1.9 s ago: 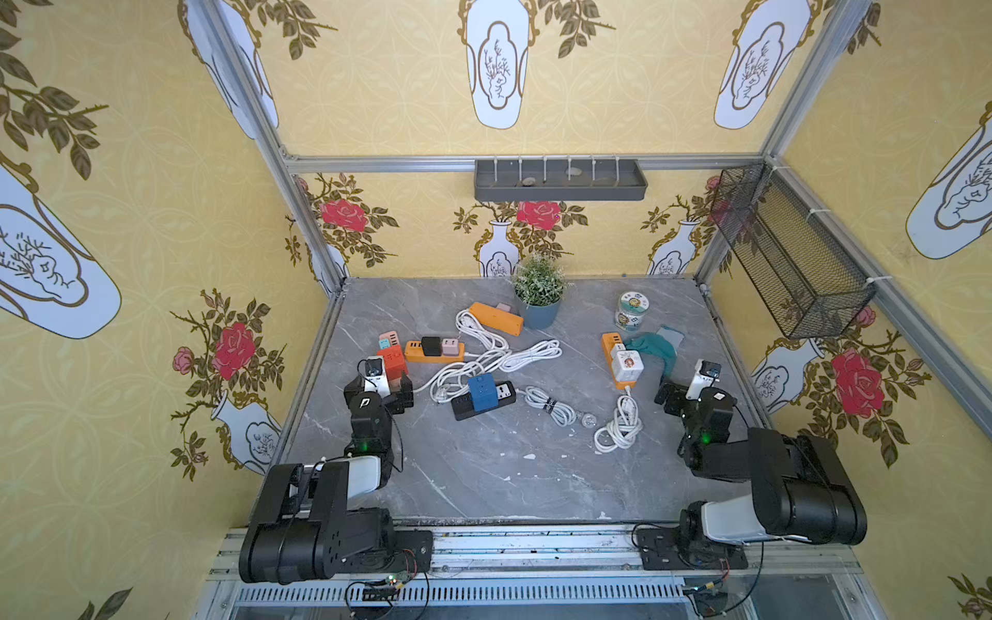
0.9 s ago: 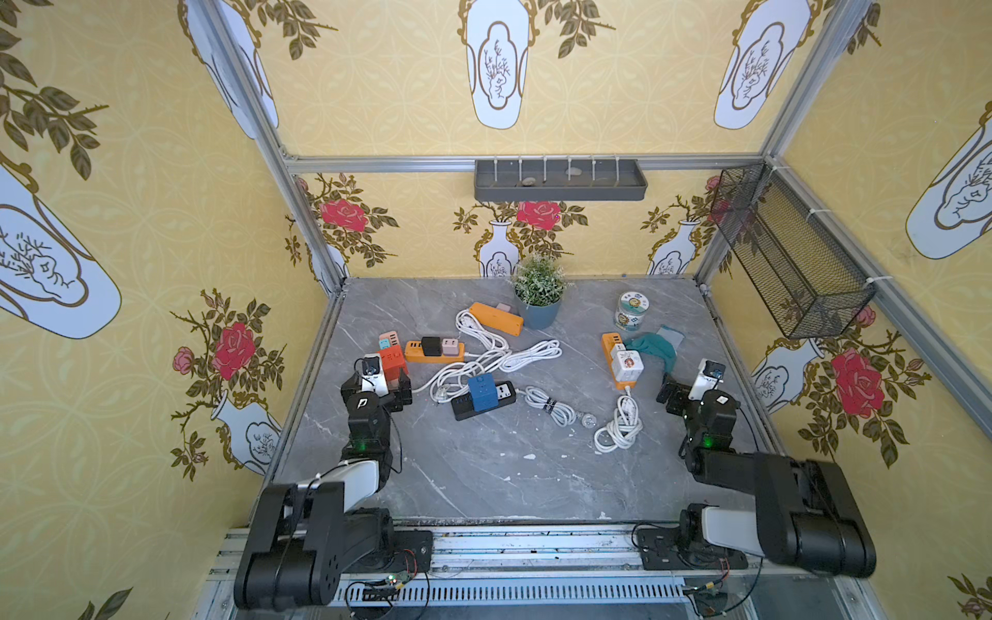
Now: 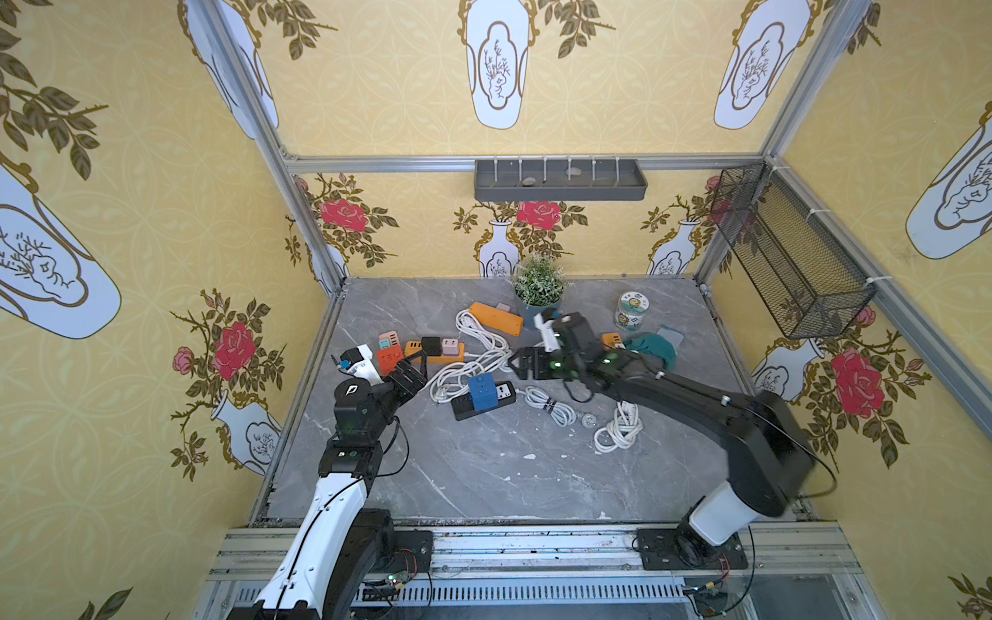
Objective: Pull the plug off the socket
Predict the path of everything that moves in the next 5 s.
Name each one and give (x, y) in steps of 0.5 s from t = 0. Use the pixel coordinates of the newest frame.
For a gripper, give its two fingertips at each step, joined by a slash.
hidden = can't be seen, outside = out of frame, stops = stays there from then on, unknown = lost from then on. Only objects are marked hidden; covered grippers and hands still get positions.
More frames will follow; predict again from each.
black power strip: (484, 400) (484, 400) (484, 400) (498, 395) (508, 392) (508, 393) (505, 392) (509, 391) (512, 386) (517, 380) (520, 378)
blue cube adapter: (482, 392) (482, 392) (482, 392) (499, 388) (512, 385) (513, 386) (510, 384) (517, 383) (522, 379) (529, 377) (534, 375)
robot's left gripper: (401, 371)/(424, 353) (397, 396)/(419, 372) (398, 397)/(419, 373) (408, 400)/(427, 377) (450, 400)/(466, 382) (472, 404)/(484, 386) (483, 405)/(491, 389) (487, 397)/(490, 388) (492, 397)/(496, 390) (495, 385)/(501, 379) (498, 385)/(504, 380)
robot's right gripper: (508, 362)/(539, 361) (466, 376)/(499, 366) (460, 385)/(495, 373) (469, 384)/(491, 376) (497, 375)/(518, 371) (495, 375)/(516, 372) (492, 373)/(513, 370) (490, 370)/(511, 366) (505, 373)/(527, 373) (515, 364)/(537, 367) (522, 363)/(543, 369)

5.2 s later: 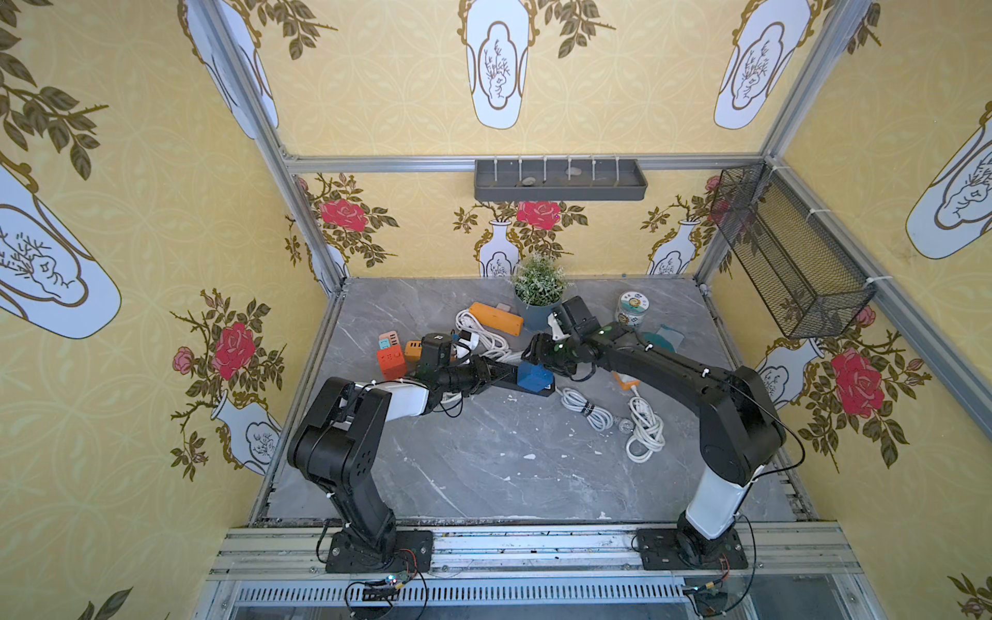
black power strip: (521, 377) (513, 382) (509, 392) stops
blue cube adapter: (535, 374) (561, 365) (574, 379) (507, 406) (439, 428) (441, 423) hidden hidden (446, 419) (446, 419) hidden
robot's left gripper: (499, 379)/(505, 373) (493, 384)/(500, 378) (465, 373)/(485, 366) (402, 338)/(441, 334) (369, 358)/(410, 349) (419, 345)/(447, 338) (527, 366)/(547, 356) (534, 348)/(550, 334) (529, 346)/(546, 333) (546, 356)/(562, 343) (574, 355)/(591, 342)
robot's right gripper: (528, 353)/(548, 361) (539, 355)/(559, 362) (572, 361)/(585, 374) (479, 391)/(495, 394) (415, 417)/(432, 415) (464, 401)/(495, 391) (621, 365)/(651, 381) (628, 360)/(660, 371) (610, 365)/(641, 361) (611, 366)/(631, 362) (614, 366)/(634, 364)

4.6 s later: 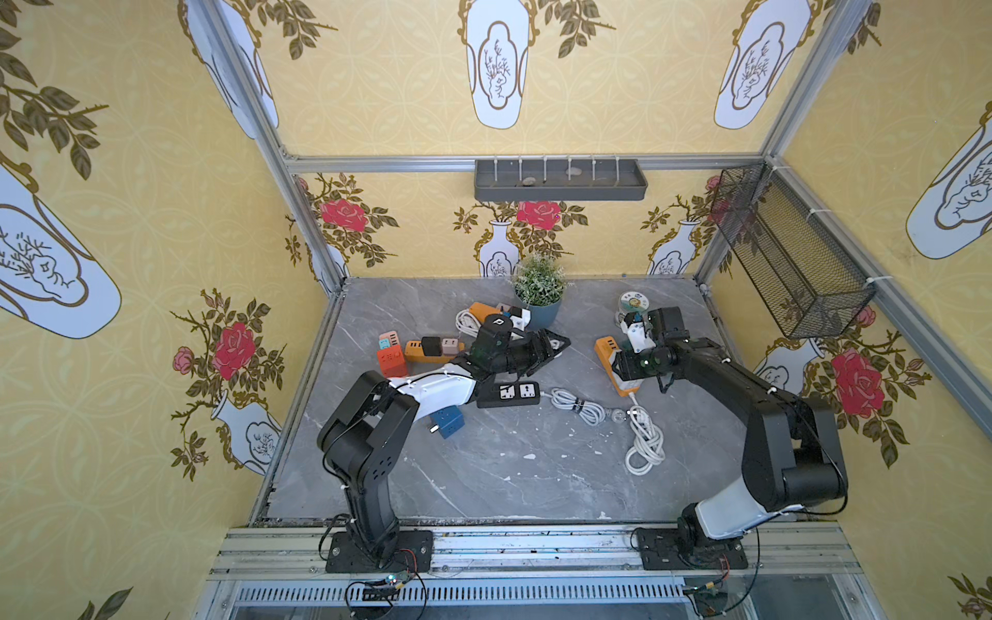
orange power strip: (617, 366) (612, 363) (606, 360) (603, 358) (597, 355) (598, 350) (603, 351) (597, 363) (591, 372) (583, 373) (580, 378)
white cube adapter: (628, 369) (622, 368) (616, 368) (612, 369) (613, 365) (632, 370) (658, 391) (659, 402) (668, 397) (668, 397) hidden
small white plug: (617, 355) (613, 353) (610, 351) (606, 350) (601, 348) (603, 345) (607, 348) (601, 360) (594, 369) (588, 370) (585, 375)
robot's left gripper: (554, 356)/(570, 342) (578, 350)/(595, 337) (587, 347)/(603, 336) (598, 346)/(604, 341) (599, 342)/(606, 337) (592, 341)/(600, 337) (597, 336)/(604, 332) (591, 356)/(597, 353) (586, 356)/(593, 354) (578, 359)/(586, 356) (575, 365)/(583, 361)
robot's right gripper: (613, 368)/(633, 364) (613, 366)/(633, 363) (608, 364)/(626, 363) (606, 361)/(623, 361) (623, 351)/(637, 357) (632, 338)/(652, 342) (661, 392)/(668, 413) (660, 378)/(662, 399) (680, 358)/(692, 388) (581, 360)/(602, 364) (570, 364)/(591, 364)

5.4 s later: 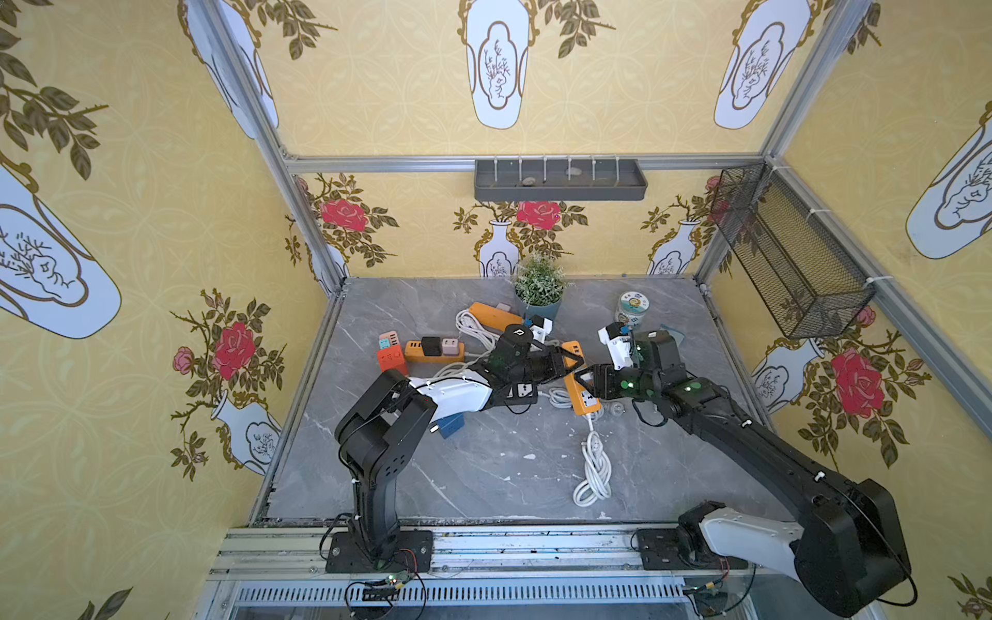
orange power strip: (581, 378) (595, 380) (609, 381) (623, 383) (654, 400) (669, 418) (670, 434) (671, 445) stops
small white plug: (587, 377) (620, 375) (652, 374) (684, 372) (690, 374) (692, 378) (691, 385) (690, 394) (662, 395) (634, 385) (620, 374)
robot's left gripper: (575, 364)/(583, 361) (573, 366)/(581, 362) (566, 369)/(575, 367) (624, 368)/(632, 368) (667, 389)/(674, 391) (674, 401)/(681, 403) (679, 425)/(687, 428) (662, 414)/(682, 423) (568, 380)/(593, 394) (477, 370)/(508, 369) (448, 362)/(480, 358)
robot's right gripper: (575, 376)/(590, 375) (580, 372)/(586, 371) (626, 367)/(633, 370) (679, 364)/(685, 370) (687, 363)/(694, 370) (689, 370)/(696, 377) (686, 377)/(694, 384) (687, 386)/(694, 393) (661, 384)/(667, 390) (635, 381)/(637, 389) (613, 362)/(618, 371)

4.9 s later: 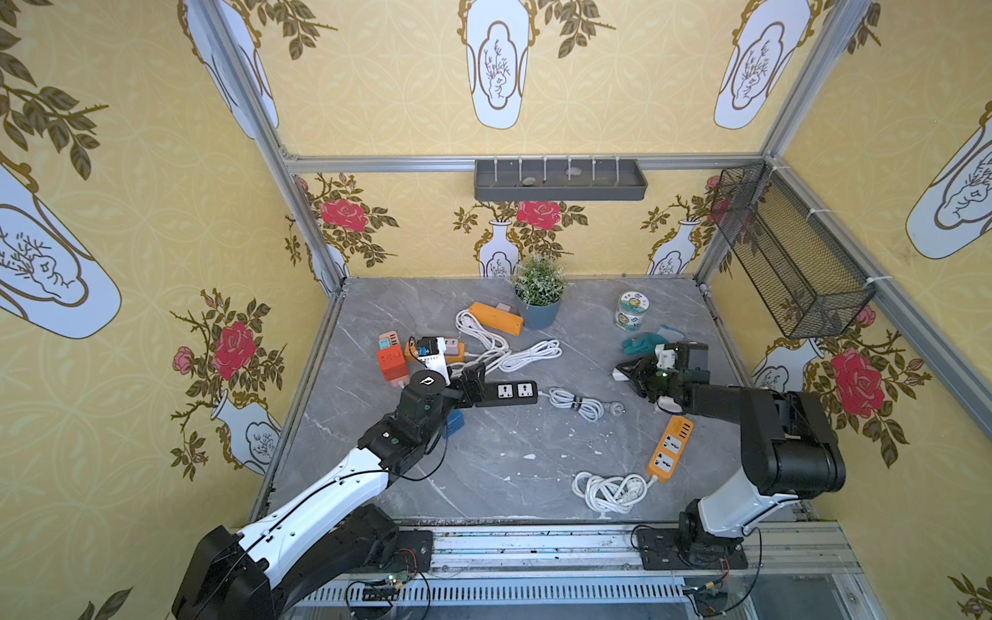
black power strip: (505, 394) (505, 394) (505, 394) (505, 394) (505, 394) (505, 394) (507, 396) (532, 430) (536, 437) (540, 444) (541, 445)
blue cube adapter: (446, 419) (446, 419) (446, 419) (446, 419) (446, 419) (446, 419) (448, 420) (465, 434) stops
pink power strip: (394, 360) (394, 360) (394, 360) (394, 360) (394, 360) (401, 364) (422, 374) (502, 382) (524, 377) (546, 372) (559, 369)
red cube adapter: (392, 363) (392, 363) (392, 363) (393, 364) (394, 364) (399, 371) (418, 384) (491, 398) (512, 392) (532, 387) (541, 385)
small teal plug: (386, 343) (386, 343) (386, 343) hidden hidden hidden hidden (489, 370) (514, 366) (539, 362) (551, 360)
robot's left gripper: (451, 368)/(483, 365) (451, 356)/(484, 353) (447, 353)/(476, 343) (379, 363)/(416, 346) (371, 358)/(408, 347) (381, 363)/(406, 355) (408, 383)/(430, 371) (486, 394)/(509, 393) (512, 389)/(533, 394) (520, 380)/(543, 385) (528, 377)/(550, 381)
robot's right gripper: (618, 366)/(622, 375) (613, 352)/(626, 368) (589, 349)/(597, 359) (577, 348)/(584, 358) (575, 351)/(583, 361) (577, 351)/(585, 361) (570, 353)/(576, 363) (539, 359)/(548, 369) (537, 362)/(547, 374) (537, 352)/(544, 357) (555, 347)/(562, 352)

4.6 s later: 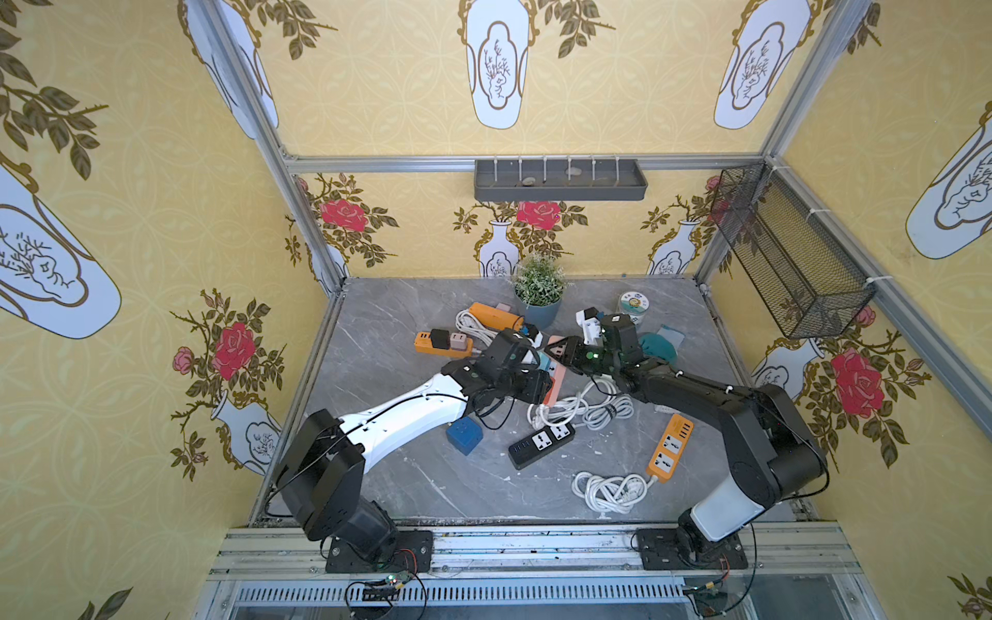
pink power strip: (550, 370) (561, 369) (572, 368) (583, 369) (590, 371) (586, 376) (578, 378) (576, 378) (573, 378) (575, 378) (583, 378)
red cube adapter: (536, 386) (542, 385) (548, 385) (534, 392) (511, 402) (499, 406) (479, 405) stops
small teal plug: (544, 361) (553, 360) (562, 359) (571, 359) (578, 362) (574, 365) (569, 369) (567, 369) (565, 369) (562, 369) (555, 370)
robot's left gripper: (528, 377)/(551, 385) (531, 377)/(554, 381) (531, 373)/(556, 379) (494, 408)/(517, 407) (500, 403)/(524, 399) (480, 392)/(514, 387) (538, 352)/(561, 352) (542, 356)/(573, 368) (557, 361)/(572, 364) (566, 366)/(577, 372) (554, 364)/(563, 365)
robot's right gripper: (545, 349)/(551, 354) (556, 346)/(563, 351) (570, 344)/(578, 348) (589, 343)/(596, 347) (587, 347)/(593, 352) (584, 351)/(589, 357) (573, 353)/(578, 358) (569, 352)/(574, 357) (567, 353)/(572, 358) (572, 356)/(577, 361) (581, 354)/(587, 360)

